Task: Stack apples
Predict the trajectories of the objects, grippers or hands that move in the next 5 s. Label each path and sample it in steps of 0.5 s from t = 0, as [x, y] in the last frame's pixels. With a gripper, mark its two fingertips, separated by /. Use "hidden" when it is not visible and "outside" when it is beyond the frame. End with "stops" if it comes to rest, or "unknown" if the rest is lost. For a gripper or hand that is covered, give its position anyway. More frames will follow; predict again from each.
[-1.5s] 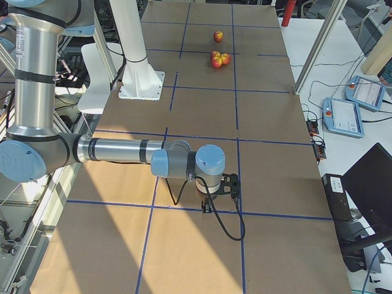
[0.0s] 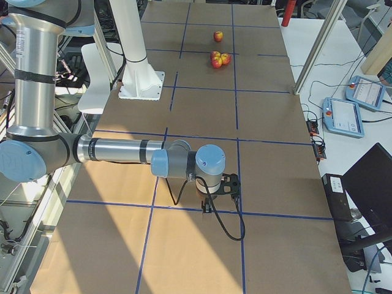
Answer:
robot's left gripper: [216, 2]/[215, 5] [218, 13]/[217, 16] [215, 24]/[216, 29] [213, 29]/[215, 34] [216, 32]/[217, 37] [217, 34]/[218, 39] [216, 36]/[217, 41] [214, 37]/[215, 43] [215, 38]/[216, 44] stops

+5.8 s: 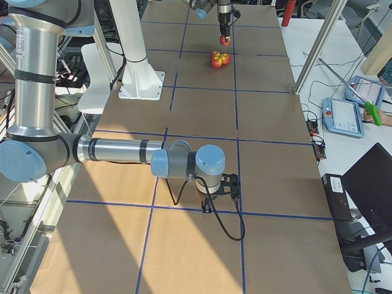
red-yellow apple: [225, 40] [222, 44] [220, 48] [219, 50] stops
robot's left gripper: [222, 44]/[225, 47] [220, 51]/[224, 54] [217, 52]/[221, 56] [216, 53]/[219, 58] [217, 53]/[220, 58] [217, 54]/[220, 58] [217, 54]/[220, 58] [217, 54]/[220, 58] [216, 53]/[220, 58] [216, 50]/[221, 56] [225, 32]/[227, 38]

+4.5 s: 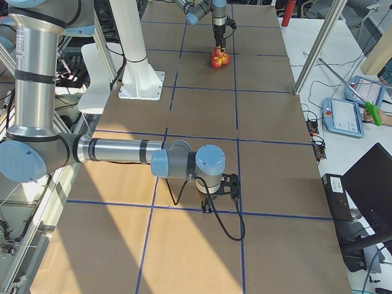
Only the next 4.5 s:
robot's left gripper: [216, 50]/[221, 56] [225, 33]/[227, 39] [227, 13]/[226, 19] outside/[222, 3] outside outside stops

